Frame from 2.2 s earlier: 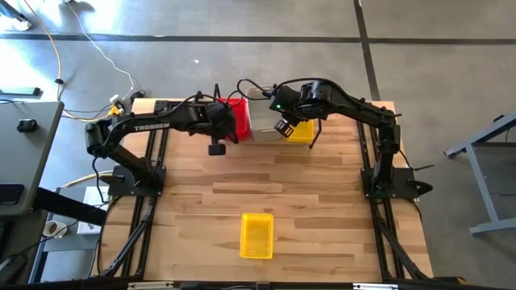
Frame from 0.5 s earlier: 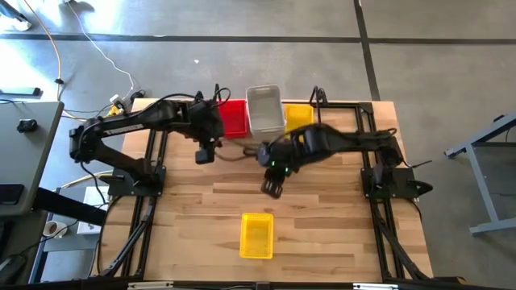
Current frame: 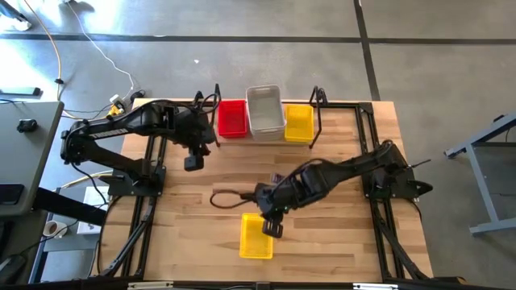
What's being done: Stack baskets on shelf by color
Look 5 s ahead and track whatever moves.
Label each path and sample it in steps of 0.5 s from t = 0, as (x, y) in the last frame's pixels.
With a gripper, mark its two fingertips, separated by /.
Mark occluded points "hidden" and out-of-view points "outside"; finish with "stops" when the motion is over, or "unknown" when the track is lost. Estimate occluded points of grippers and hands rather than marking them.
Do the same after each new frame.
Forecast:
yellow plastic basket: (256, 236) (256, 236) (256, 236) (256, 236) (259, 235) (262, 233) (272, 217) (287, 182) (301, 140) (306, 110) (300, 114)
robot's left gripper: (210, 144)/(210, 151) (209, 144)/(209, 151) (209, 144)/(209, 151) (209, 144)/(210, 151) (208, 142)/(210, 149) (208, 141)/(210, 149) (208, 141)/(210, 149) (217, 137)/(218, 145) (227, 124)/(229, 132) (226, 107)/(229, 115) (222, 100)/(225, 107)
robot's right gripper: (262, 214)/(263, 207) (260, 240)/(261, 232) (264, 256)/(263, 247) (261, 261)/(260, 251) (265, 264)/(263, 255) (267, 257)/(267, 257) (270, 240)/(270, 240) (288, 205)/(288, 205) (302, 163)/(302, 163) (305, 131)/(305, 131) (301, 132)/(301, 132)

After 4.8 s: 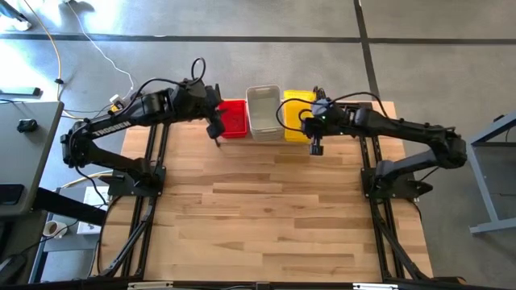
robot's right gripper: (299, 130)/(299, 130) (302, 134)/(302, 134) (300, 137)/(300, 137) (300, 134)/(300, 134) (300, 136)/(300, 131) (300, 139)/(301, 134) (300, 147)/(302, 142) (298, 146)/(300, 142) (296, 148)/(298, 144) (289, 152)/(289, 147) (292, 152)/(292, 148)

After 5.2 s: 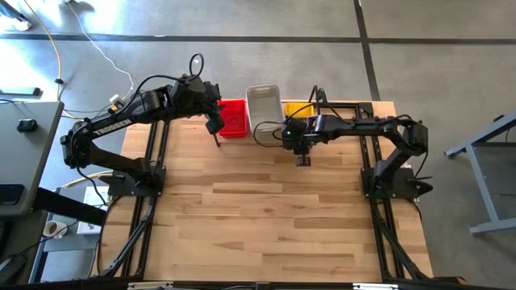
robot's right gripper: (294, 149)/(294, 145) (294, 144)/(294, 140) (293, 146)/(293, 141) (288, 134)/(289, 129) (280, 92)/(283, 87) (265, 68)/(268, 63) (268, 88)/(270, 84) (275, 88)/(277, 84) (280, 88)/(282, 84) stops

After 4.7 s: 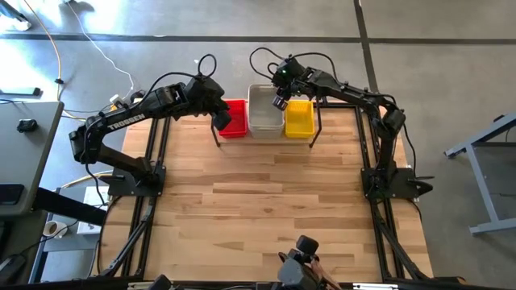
robot's left gripper: (220, 100)/(225, 106) (220, 101)/(225, 107) (228, 116)/(232, 123) (220, 142)/(222, 149) (207, 156)/(207, 163) stops
robot's right gripper: (279, 91)/(281, 87) (281, 85)/(284, 81) (283, 88)/(286, 84) (275, 101)/(279, 97) (271, 106)/(275, 102) (321, 90)/(325, 85) (347, 108)/(350, 104) (333, 133)/(336, 129) (327, 148)/(328, 144) (325, 154)/(326, 150) (325, 154)/(326, 150)

